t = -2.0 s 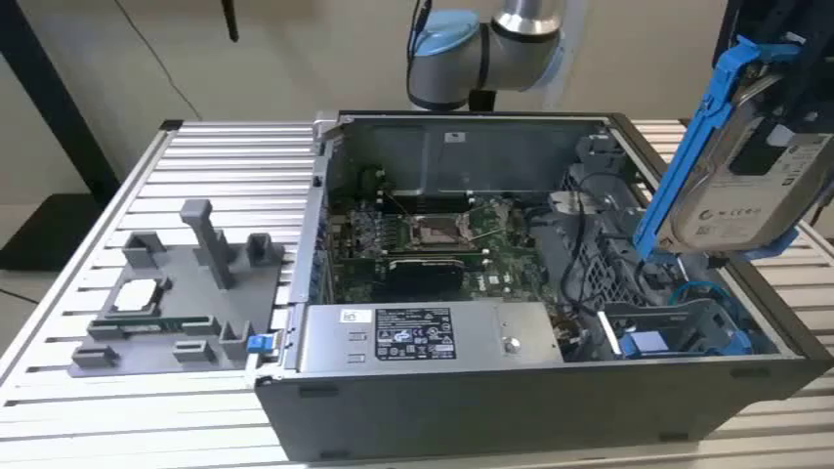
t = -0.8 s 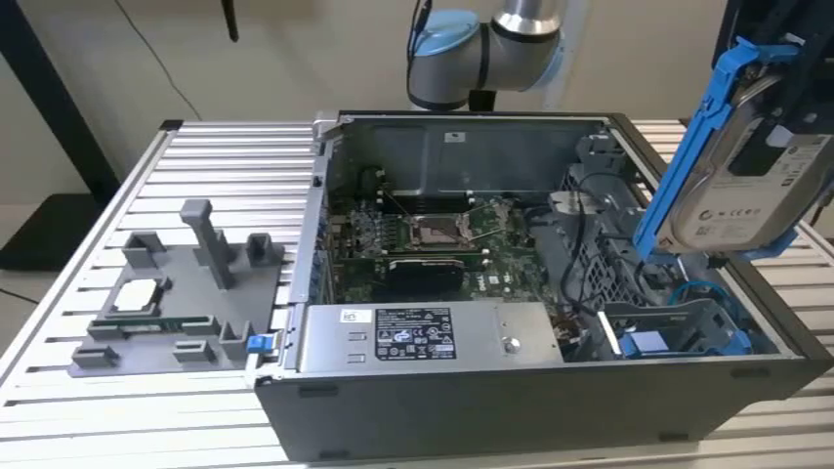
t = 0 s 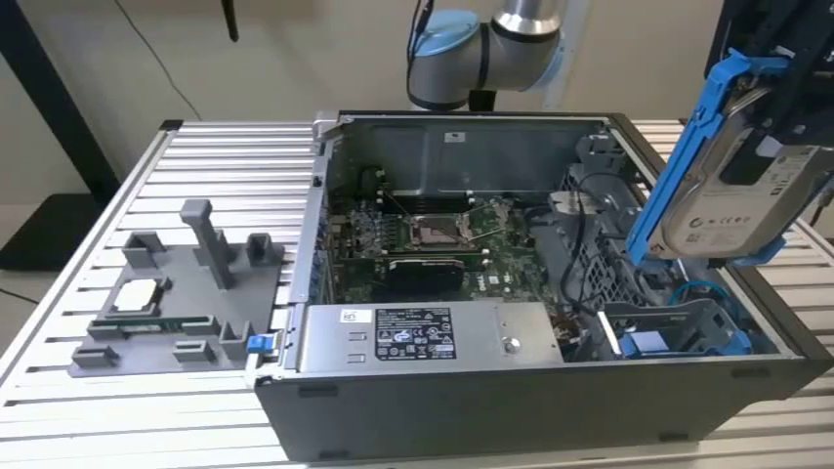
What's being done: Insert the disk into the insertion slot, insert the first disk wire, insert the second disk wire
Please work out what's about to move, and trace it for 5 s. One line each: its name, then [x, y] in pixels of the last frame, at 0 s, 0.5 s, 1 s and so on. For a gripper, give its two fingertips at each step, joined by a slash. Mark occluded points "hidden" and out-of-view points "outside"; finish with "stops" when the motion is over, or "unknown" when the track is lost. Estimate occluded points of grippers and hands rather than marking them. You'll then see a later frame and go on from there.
hard disk in blue caddy: [732, 165] [729, 173] [727, 180] [725, 183] [724, 185] [722, 191] [718, 198] [714, 205] [710, 213] [707, 221] [704, 230]
gripper: [723, 170]/[723, 170] [721, 179]/[721, 179] [718, 186]/[718, 186] [717, 187]/[717, 187] [716, 189]/[716, 189] [713, 195]/[713, 195] [710, 202]/[710, 202] [707, 208]/[707, 208] [703, 215]/[703, 215] [701, 222]/[701, 222] [700, 230]/[700, 230]

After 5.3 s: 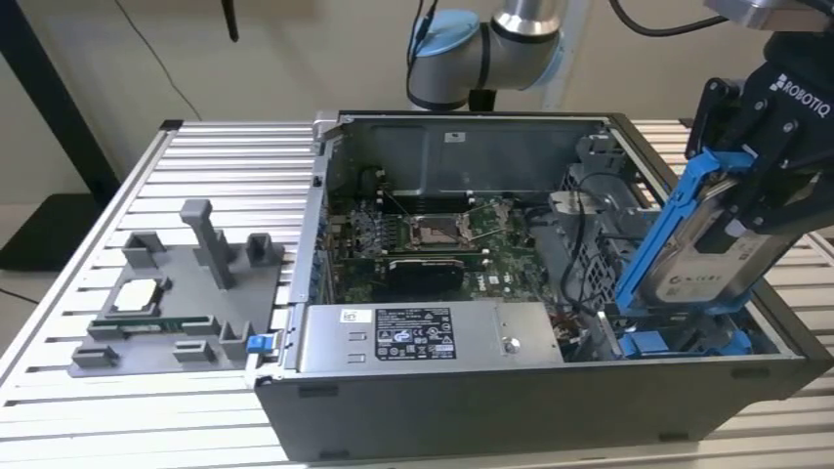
hard disk in blue caddy: [702, 234] [700, 241] [697, 248] [694, 254] [691, 260] [689, 266] [686, 271] [684, 277] [677, 291] [661, 325] [654, 339]
gripper: [700, 235]/[700, 235] [699, 243]/[699, 243] [695, 249]/[695, 249] [691, 254]/[691, 254] [688, 259]/[688, 259] [683, 266]/[683, 266] [678, 273]/[678, 273] [675, 277]/[675, 277] [659, 230]/[713, 310] [659, 229]/[714, 309] [663, 220]/[719, 300]

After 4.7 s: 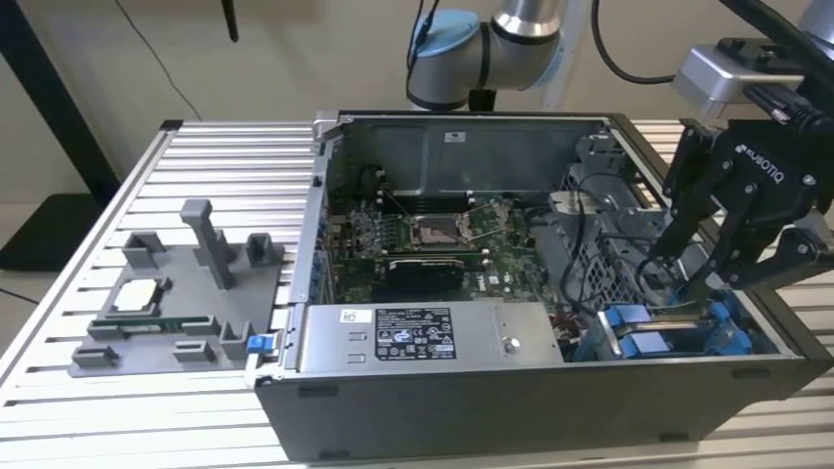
gripper: [661, 226]/[716, 306] [662, 216]/[717, 296] [661, 210]/[713, 289] [652, 209]/[702, 287] [649, 205]/[697, 280] [651, 204]/[699, 278] [649, 201]/[695, 276] [647, 197]/[691, 272] [649, 199]/[693, 276] [648, 201]/[692, 277] [661, 246]/[661, 246]

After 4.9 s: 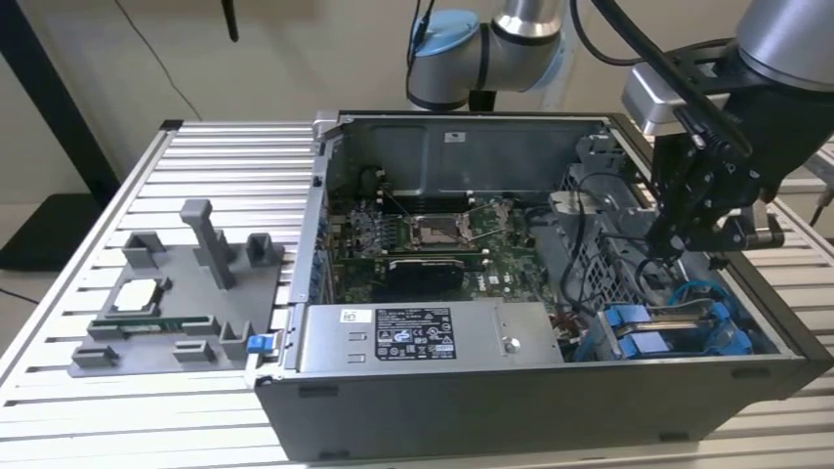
black disk wire with connector: [637, 242] [637, 242] [637, 242] [638, 244] [641, 248] [643, 248] [645, 248] [649, 248] [653, 248] [657, 249] [659, 251]
gripper: [651, 215]/[681, 267] [661, 246]/[661, 246] [661, 246]/[661, 246] [661, 248]/[661, 248] [668, 256]/[668, 256] [671, 259]/[671, 259] [673, 259]/[673, 259] [679, 262]/[679, 262] [687, 264]/[687, 264] [694, 269]/[694, 269] [697, 277]/[697, 277]

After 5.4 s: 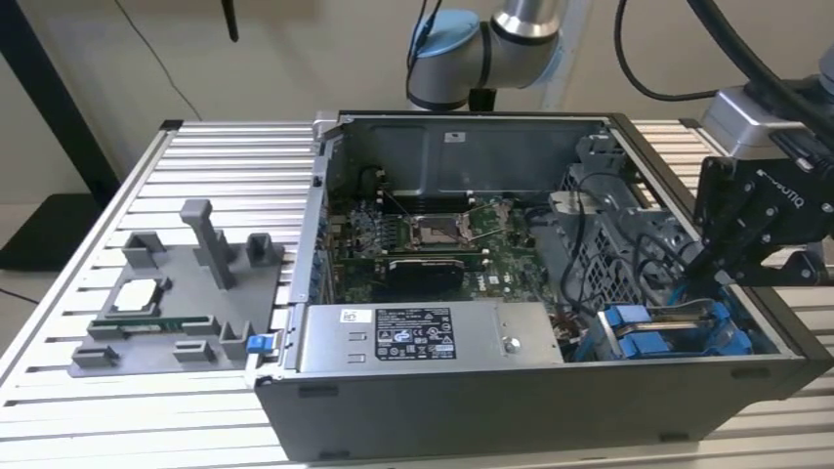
gripper: [698, 281]/[698, 281] [700, 285]/[700, 285] [700, 285]/[700, 285] [700, 287]/[700, 287] [700, 290]/[700, 290] [699, 292]/[699, 292] [697, 295]/[697, 295] stops

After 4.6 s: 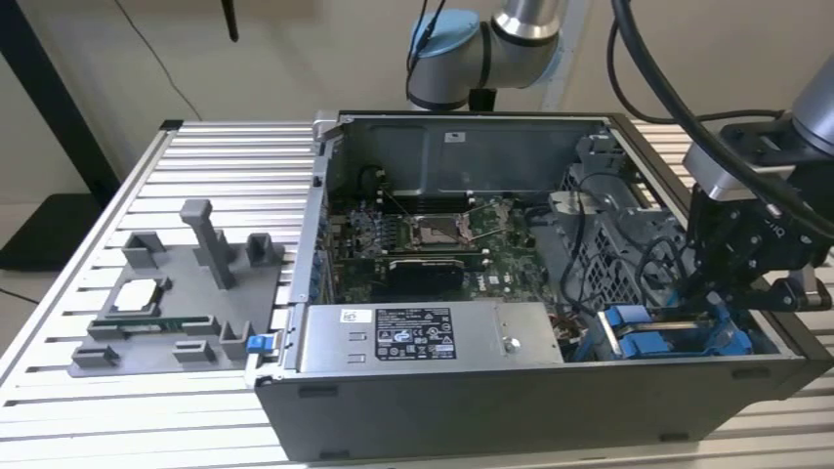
gripper: [694, 299]/[694, 299] [693, 300]/[693, 300] [691, 302]/[691, 302] [675, 258]/[725, 336] [681, 249]/[733, 327] [686, 240]/[741, 318] [687, 234]/[742, 311] [690, 230]/[746, 306] [696, 227]/[752, 303] [701, 222]/[758, 297] [705, 215]/[763, 289]

